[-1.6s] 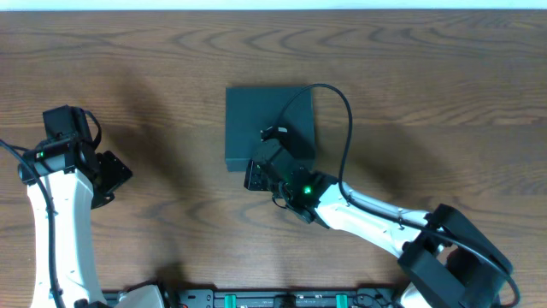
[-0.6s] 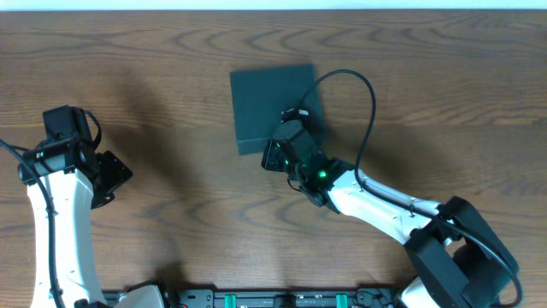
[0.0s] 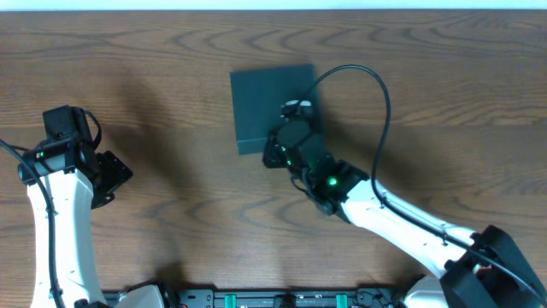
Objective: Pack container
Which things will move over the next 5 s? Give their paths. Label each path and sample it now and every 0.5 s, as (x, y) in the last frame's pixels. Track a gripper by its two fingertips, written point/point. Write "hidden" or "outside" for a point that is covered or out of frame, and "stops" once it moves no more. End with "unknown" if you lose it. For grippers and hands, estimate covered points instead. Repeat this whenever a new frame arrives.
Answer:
robot's right gripper: (273, 132)/(273, 132) (327, 106)/(327, 106) (323, 121)/(323, 121) (322, 124)/(322, 124) (323, 128)/(323, 128) (318, 164)/(318, 164) (341, 156)/(341, 156) (394, 184)/(413, 182) (422, 174)/(466, 183) (430, 168)/(488, 182) (431, 213)/(489, 221)

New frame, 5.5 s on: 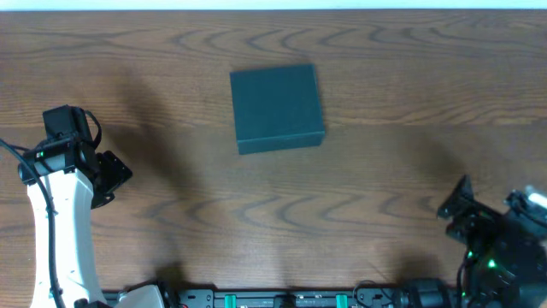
robot's left gripper: (76, 208)/(114, 179) (76, 208)/(114, 179) (76, 208)/(114, 179) (76, 208)/(114, 179) (76, 208)/(114, 179) (85, 195)/(122, 165) (117, 111)/(168, 109) (113, 143)/(162, 141) (124, 168)/(168, 163) (127, 174)/(171, 168) (127, 174)/(171, 169)
robot's right gripper: (464, 173)/(517, 199) (403, 155)/(454, 157) (397, 167)/(445, 168) (393, 166)/(439, 168) stops

